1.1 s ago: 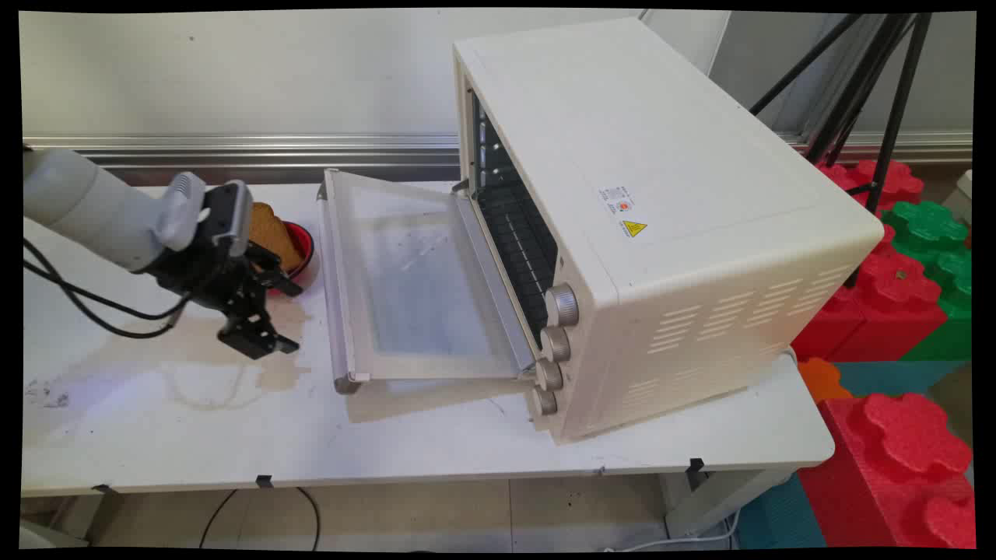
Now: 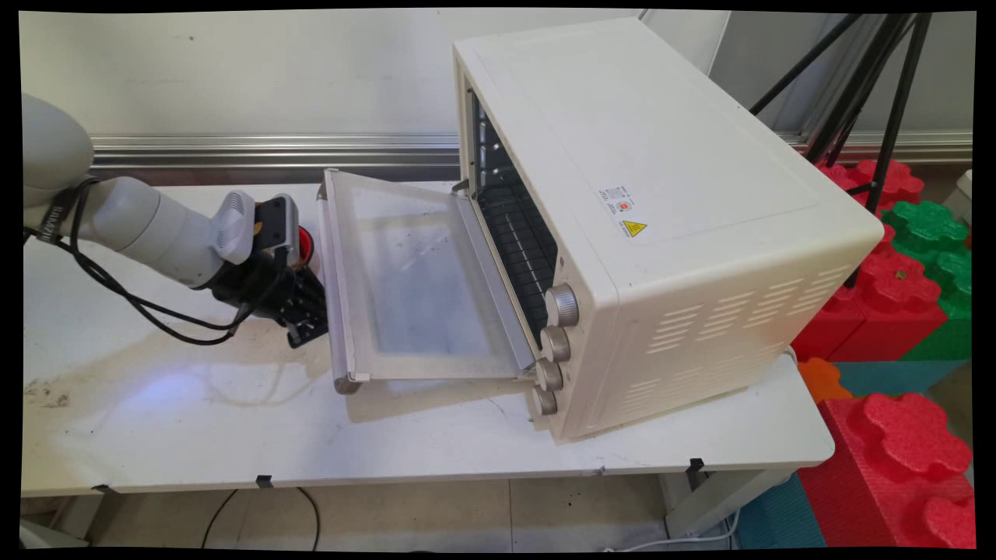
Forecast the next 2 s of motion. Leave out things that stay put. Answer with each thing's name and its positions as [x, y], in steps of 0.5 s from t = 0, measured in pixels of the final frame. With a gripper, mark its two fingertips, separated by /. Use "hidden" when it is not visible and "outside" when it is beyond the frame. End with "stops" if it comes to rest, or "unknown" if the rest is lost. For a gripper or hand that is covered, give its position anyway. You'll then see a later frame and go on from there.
glass oven door: [414, 277] [418, 272] [428, 256] [461, 234] [495, 216]
black robot gripper: [336, 331]/[338, 319] [348, 320]/[350, 313] [369, 296]/[371, 289] [401, 264]/[404, 256] [428, 240]/[431, 230]

